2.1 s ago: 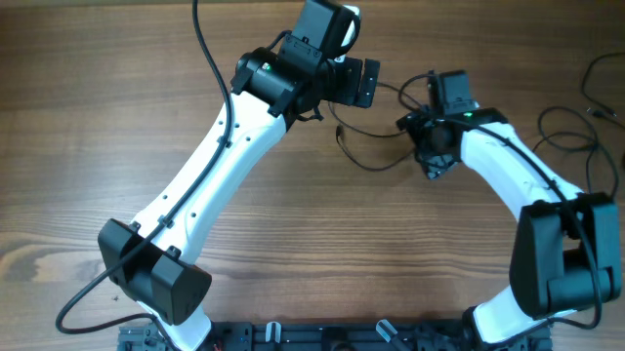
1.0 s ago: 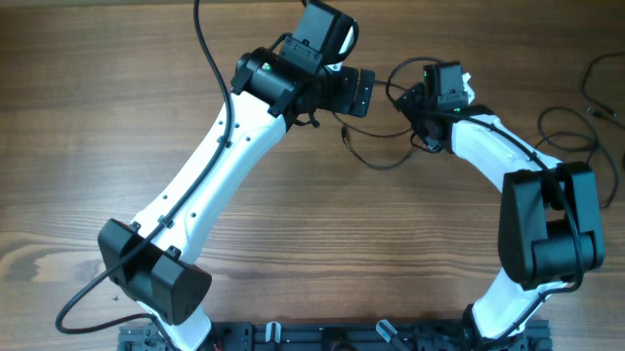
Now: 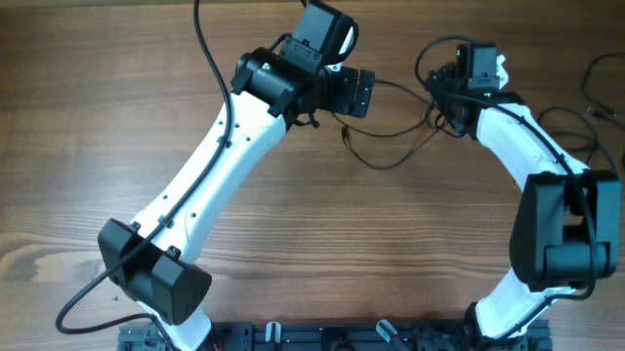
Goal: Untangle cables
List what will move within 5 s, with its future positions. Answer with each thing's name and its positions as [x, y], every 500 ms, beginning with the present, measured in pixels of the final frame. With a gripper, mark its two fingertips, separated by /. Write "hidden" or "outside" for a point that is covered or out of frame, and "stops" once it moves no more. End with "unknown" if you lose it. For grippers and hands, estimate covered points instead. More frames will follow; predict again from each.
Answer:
thin black USB cable: [391, 119] [388, 119] [385, 119] [381, 117] [377, 115] [372, 113] [372, 104] [387, 89] [388, 99] stops
robot's left gripper: [313, 80]/[365, 92] [313, 81]/[364, 92] [314, 88]/[364, 99] [248, 80]/[304, 85] [205, 79]/[263, 75] [206, 80]/[264, 77] [206, 82]/[263, 78] [302, 76]/[337, 95] [349, 67]/[373, 57] [383, 63]/[408, 59] [390, 44]/[404, 40]
robot's right gripper: [434, 80]/[454, 108] [418, 81]/[437, 107] [406, 95]/[426, 120] [395, 78]/[395, 79] [408, 79]/[419, 91] [404, 92]/[411, 99] [386, 86]/[387, 86] [411, 51]/[411, 52] [411, 30]/[411, 31] [408, 29]/[408, 29] [406, 29]/[406, 29]

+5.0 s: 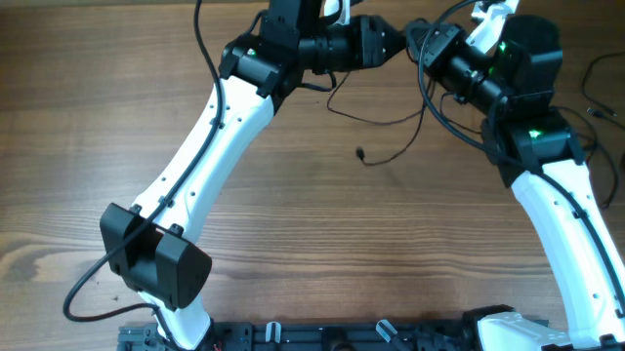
thin black USB cable: [387, 98] [389, 92] [396, 86] [401, 89] [405, 92] [416, 105] [422, 103] stops
robot's left gripper: [388, 45]/[405, 42] [386, 46]/[404, 30] [401, 45]/[426, 46] [405, 42]/[425, 46] [395, 51]/[399, 51] [335, 49]/[379, 47] [408, 69]/[453, 50] [436, 63]/[466, 38] [441, 105]/[468, 81] [449, 98]/[474, 75] [451, 92]/[468, 75]
robot's right gripper: [406, 29]/[406, 29] [416, 26]/[416, 26] [427, 18]/[427, 18] [423, 20]/[424, 20] [418, 9]/[441, 40] [439, 102]/[468, 142] [512, 80]/[521, 130] [522, 75]/[538, 118] [499, 102]/[522, 143] [492, 114]/[519, 153] [490, 119]/[518, 157]

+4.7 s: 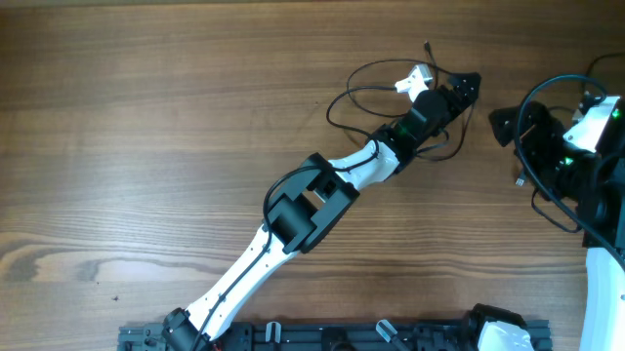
thin black USB cable: [422, 103] [422, 103] [422, 103] [423, 103] [426, 103] [405, 95] [386, 91] [375, 93] [364, 96] [360, 96] [364, 93]
robot's left gripper: [456, 99]/[479, 77] [454, 88]/[457, 85] [449, 92]/[456, 84] [449, 90]/[457, 80] [461, 86]/[461, 86] [398, 88]/[398, 88] [405, 55]/[405, 55] [367, 54]/[368, 54] [361, 56]/[361, 56] [360, 59]/[361, 59] [346, 56]/[386, 56]
robot's right gripper: [491, 115]/[520, 153] [490, 119]/[518, 157] [490, 120]/[521, 157] [490, 119]/[522, 155] [490, 120]/[522, 156] [499, 106]/[529, 135] [447, 87]/[479, 108] [393, 79]/[423, 89] [377, 67]/[408, 78] [370, 74]/[371, 74] [384, 62]/[384, 62]

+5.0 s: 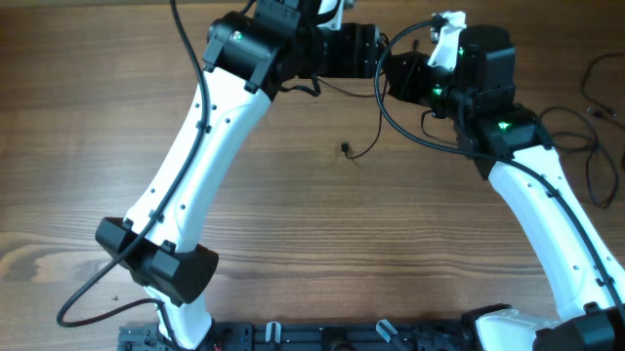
thin black USB cable: [364, 93] [363, 94] [363, 94] [363, 94] [363, 94] [363, 95] [361, 98] [346, 104] [337, 108] stops
robot's left gripper: [346, 56]/[386, 56] [359, 61]/[383, 62] [354, 60]/[379, 61] [331, 50]/[359, 50] [346, 51]/[370, 51] [347, 54]/[362, 55] [359, 63]/[359, 63] [332, 73]/[333, 73] [333, 78]/[333, 78] [331, 87]/[331, 87] [331, 87]/[331, 87]
robot's right gripper: [384, 62]/[384, 62] [382, 64]/[383, 64] [383, 64]/[383, 64] [388, 65]/[388, 65] [378, 71]/[379, 71] [378, 73]/[379, 73] [378, 73]/[378, 73] [356, 73]/[387, 79] [356, 82]/[376, 80] [340, 87]/[350, 80] [345, 85]/[345, 84]

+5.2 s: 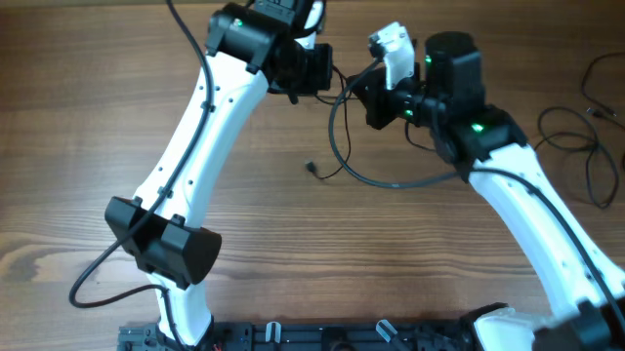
thin black USB cable: [336, 109] [334, 111] [332, 113] [326, 115] [300, 121] [237, 142] [246, 135] [244, 140] [271, 146] [291, 164] [330, 86]
robot's left gripper: [318, 80]/[319, 80] [317, 86]/[317, 86] [319, 81]/[319, 81] [324, 83]/[324, 83] [297, 94]/[297, 94] [195, 124]/[195, 124] [219, 61]/[219, 61] [231, 61]/[231, 60] [247, 80]/[247, 80] [268, 92]/[268, 92] [162, 81]/[226, 66]
robot's right gripper: [349, 81]/[349, 81] [368, 96]/[386, 84] [344, 86]/[344, 86] [324, 98]/[324, 98] [327, 107]/[328, 107] [396, 86]/[397, 86] [317, 114]/[340, 96] [282, 140]/[298, 106] [263, 140]/[282, 85] [273, 111]/[273, 110] outside

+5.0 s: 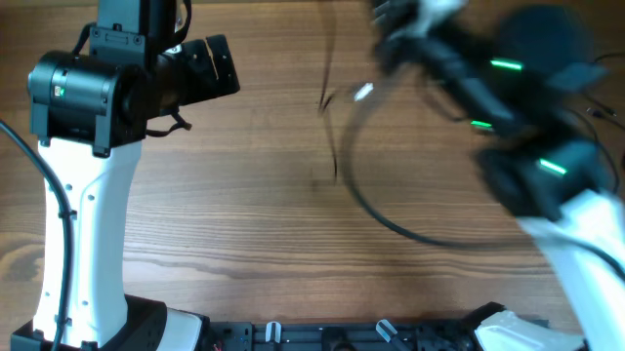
thin black USB cable: [330, 86] [341, 70] [358, 68] [376, 70] [432, 98] [455, 86] [480, 71] [506, 57] [501, 62] [489, 48] [435, 36]
robot's left gripper: [162, 81]/[226, 66] [210, 71]/[267, 57] [368, 75]/[368, 75] [375, 70]/[375, 70] [436, 73]/[436, 73] [347, 71]/[347, 71] [396, 46]/[396, 46] [457, 46]/[457, 45] [527, 56]/[527, 55] [452, 79]/[452, 79] [309, 44]/[309, 44]
robot's right gripper: outside outside outside outside outside outside outside outside outside outside [549, 12]/[549, 12]

